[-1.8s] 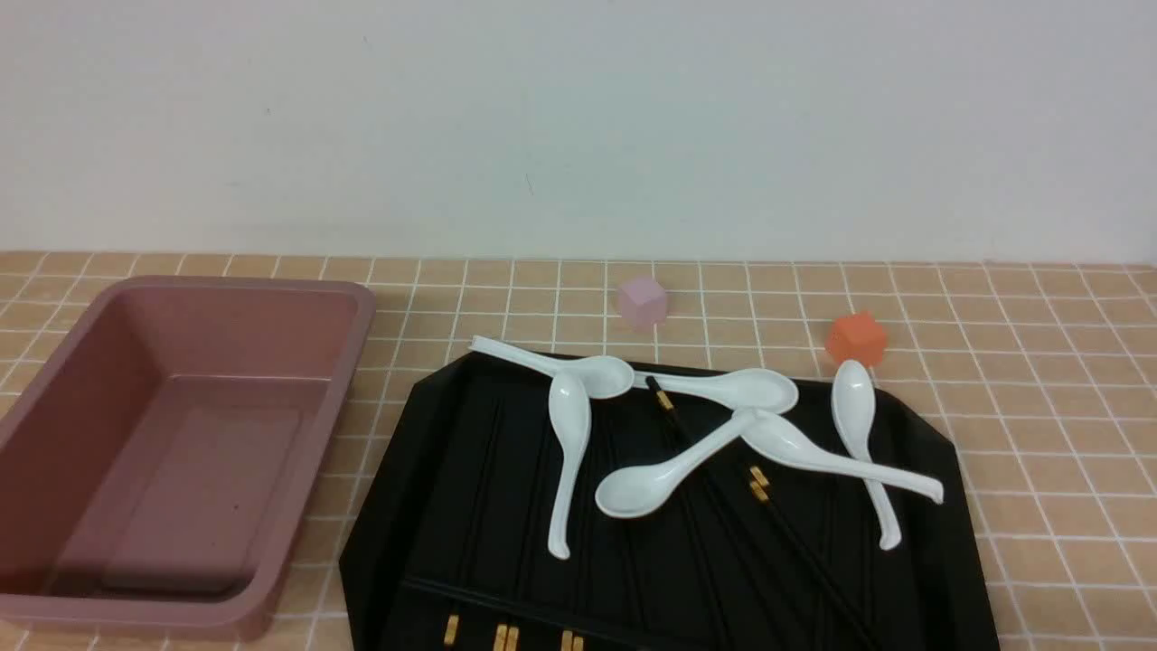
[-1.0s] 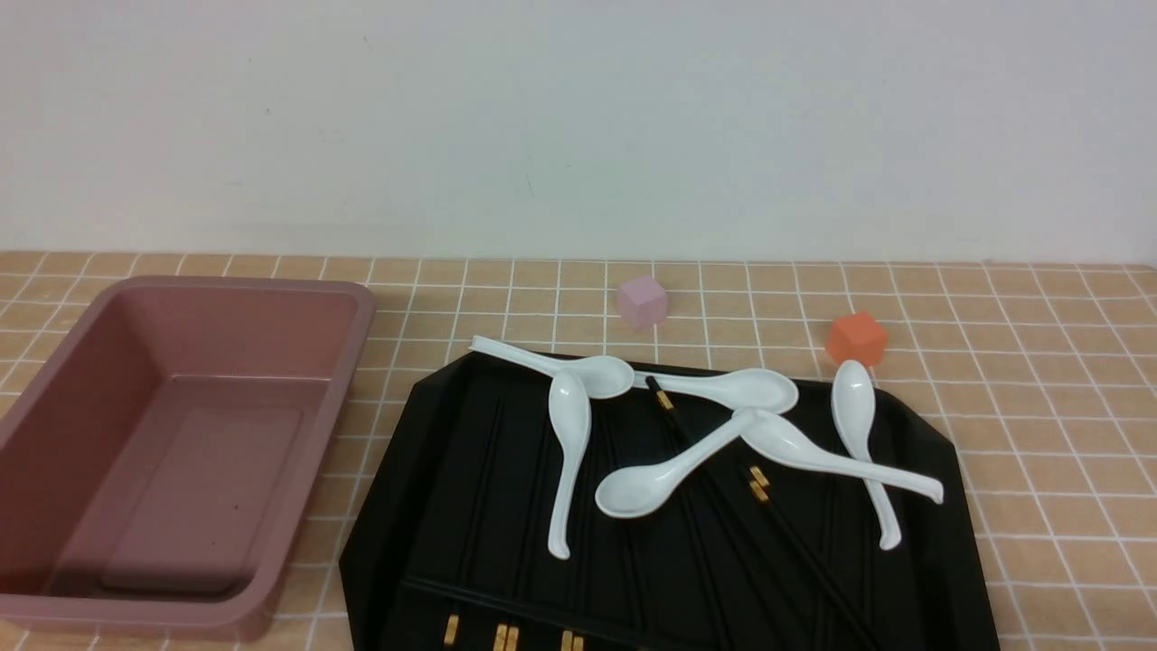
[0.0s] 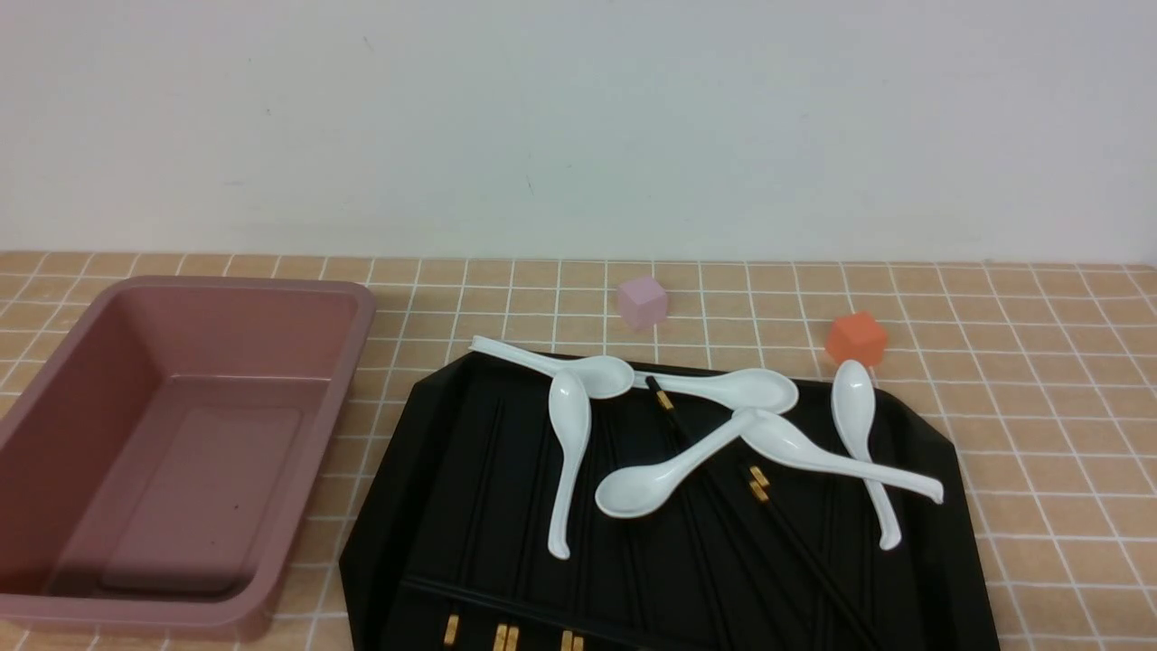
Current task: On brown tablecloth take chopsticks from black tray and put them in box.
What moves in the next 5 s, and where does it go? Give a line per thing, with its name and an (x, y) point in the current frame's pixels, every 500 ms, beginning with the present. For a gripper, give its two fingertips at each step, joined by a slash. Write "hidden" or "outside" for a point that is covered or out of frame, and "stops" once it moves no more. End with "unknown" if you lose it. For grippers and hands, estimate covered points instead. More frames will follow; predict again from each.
black chopstick: (618, 631) (618, 631) (618, 631) (618, 631) (618, 631) (618, 631) (618, 631) (618, 631) (618, 631) (618, 631) (607, 571)
black chopstick: (618, 638) (618, 638) (618, 638) (618, 638) (618, 638) (618, 638) (618, 638) (618, 638) (618, 638) (618, 638) (607, 576)
robot's left gripper: outside outside outside (85, 395)/(85, 395) outside (700, 617)/(724, 647) (691, 611)/outside (698, 611)/outside (701, 622)/outside (703, 623)/outside (686, 649)/outside

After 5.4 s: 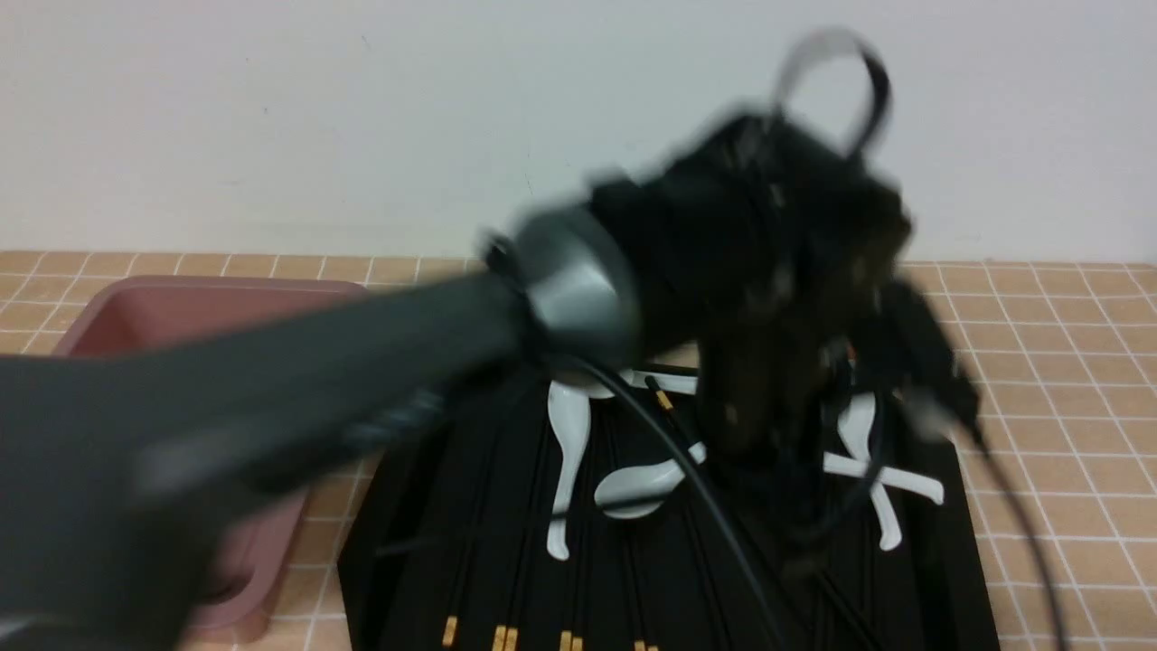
black chopstick: (597, 510) (265, 374) (104, 424) (115, 457) (137, 472) (156, 486) stops
black chopstick: (597, 514) (269, 376) (108, 425) (118, 460) (183, 485) (232, 505) stops
robot's left gripper: (745, 491)/(750, 509) (241, 86)/(263, 89) (176, 299)/(193, 300) (201, 344)/(216, 347) (198, 327)/(232, 337) (164, 258)/(165, 258) (157, 409)/(158, 409) (13, 482)/(13, 482) outside (21, 645)/(21, 645) outside

